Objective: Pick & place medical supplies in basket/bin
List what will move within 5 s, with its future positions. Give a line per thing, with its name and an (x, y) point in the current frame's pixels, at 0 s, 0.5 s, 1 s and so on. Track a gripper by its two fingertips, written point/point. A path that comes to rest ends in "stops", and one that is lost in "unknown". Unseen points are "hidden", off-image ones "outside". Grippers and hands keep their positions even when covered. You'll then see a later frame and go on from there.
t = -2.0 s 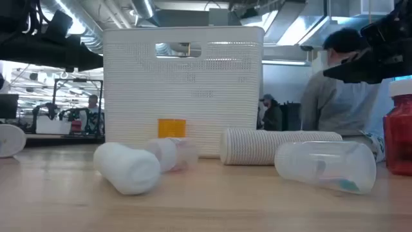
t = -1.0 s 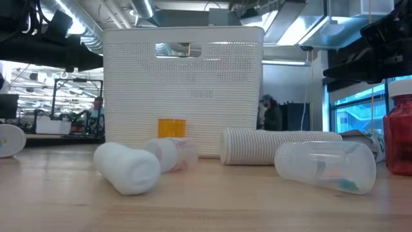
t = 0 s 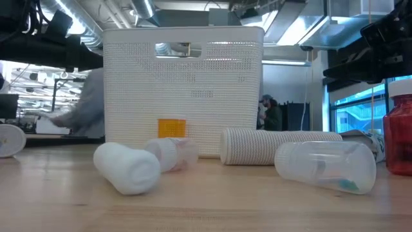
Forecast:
robot's left gripper: (114, 64)/(114, 64) (114, 64)/(114, 64) (114, 64)/(114, 64) (114, 64)/(114, 64) (114, 64)/(114, 64) (114, 64)/(114, 64) (114, 56)/(114, 56) stops
robot's right gripper: (324, 68)/(323, 68) (324, 68)/(323, 68) (324, 68)/(323, 68) (323, 63)/(322, 64) (323, 61)/(322, 62) (320, 57)/(319, 59) (323, 49)/(317, 65) (330, 12)/(318, 32) (314, 10)/(302, 25) (301, 57)/(287, 71) (305, 113)/(287, 117)

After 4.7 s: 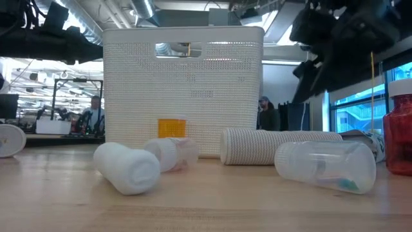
large ribbed bandage roll: (281, 148) (278, 147) (277, 143) (276, 82) hidden hidden hidden hidden hidden hidden hidden
robot's right gripper: (309, 88)/(293, 98) (305, 133)/(286, 134) (304, 158)/(289, 155) (307, 106)/(296, 112) outside outside (198, 93)/(200, 92) (195, 125)/(198, 124) (193, 128)/(196, 127) (192, 129)/(198, 126) (195, 108)/(201, 107)

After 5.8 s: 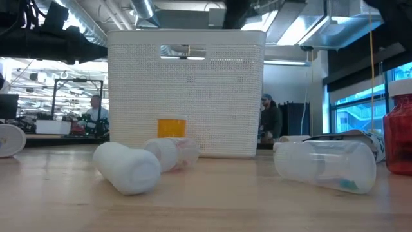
small beige bandage roll: (298, 144) (298, 144) (298, 144) (298, 144) (298, 144) (298, 144) (298, 144) (300, 143) (312, 132) (286, 87) (226, 32)
robot's right gripper: (222, 31)/(223, 39) (272, 5)/(269, 13) (287, 51)/(284, 50) (289, 95)/(284, 87) (287, 110)/(282, 102) (296, 132)/(288, 125) (298, 142)/(290, 135) (296, 139)/(295, 137) (305, 125)/(304, 124) (285, 82)/(286, 82) (224, 14)/(225, 15)

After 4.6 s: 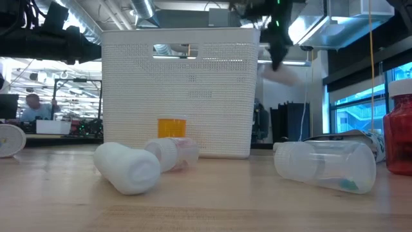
small beige bandage roll: (279, 75) (207, 17) hidden hidden hidden hidden hidden hidden hidden hidden hidden
robot's right gripper: (274, 66)/(275, 66) (205, 3)/(206, 4) (181, 84)/(182, 84) (190, 110)/(190, 110) (187, 108)/(188, 108) (180, 122)/(181, 122) (173, 118)/(174, 118) (170, 116)/(172, 116) (170, 110)/(173, 111) (168, 109)/(171, 111) (166, 107)/(171, 110)

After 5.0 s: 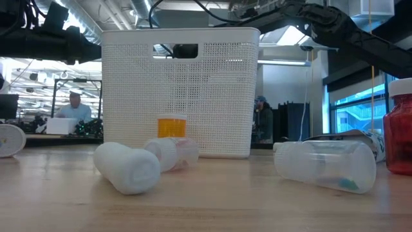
white perforated basket: (180, 93) (180, 93) (186, 94) (192, 96) stops
robot's left gripper: (113, 53)/(113, 53) (113, 53)/(113, 53) (113, 53)/(113, 53) (113, 53)/(113, 53) (113, 53)/(114, 53) (113, 53)/(114, 53) (113, 49)/(113, 49) (113, 38)/(113, 29) (118, 23)/(113, 10) (109, 36)/(89, 21) (76, 64)/(46, 54)
robot's right gripper: (165, 107)/(171, 110) (181, 83)/(185, 88) (215, 100)/(218, 99) (219, 99)/(223, 98) (212, 41)/(215, 46) (253, 0)/(249, 13) outside (320, 4)/(308, 20) (313, 13)/(304, 27) (308, 16)/(302, 31) (307, 15)/(302, 30)

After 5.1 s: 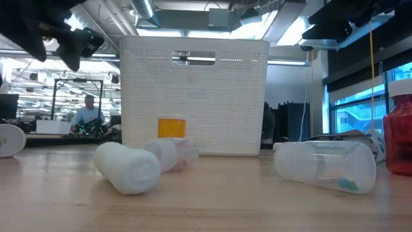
off-white bandage roll: (8, 140) (8, 140) (8, 140) (8, 140) (7, 140) (5, 137) (23, 103) (95, 22) hidden hidden hidden
robot's left gripper: (75, 71)/(45, 62) (61, 115)/(27, 111) (64, 99)/(30, 96) (35, 121)/outside (19, 138)/outside (10, 137)/outside (2, 101)/(2, 101) outside (165, 28)/(165, 28) (166, 75)/(166, 75) (161, 105)/(161, 105)
robot's right gripper: (307, 15)/(302, 30) (307, 14)/(302, 30) (308, 15)/(302, 30) (309, 19)/(303, 33) (311, 23)/(305, 36) (312, 26)/(306, 38) stops

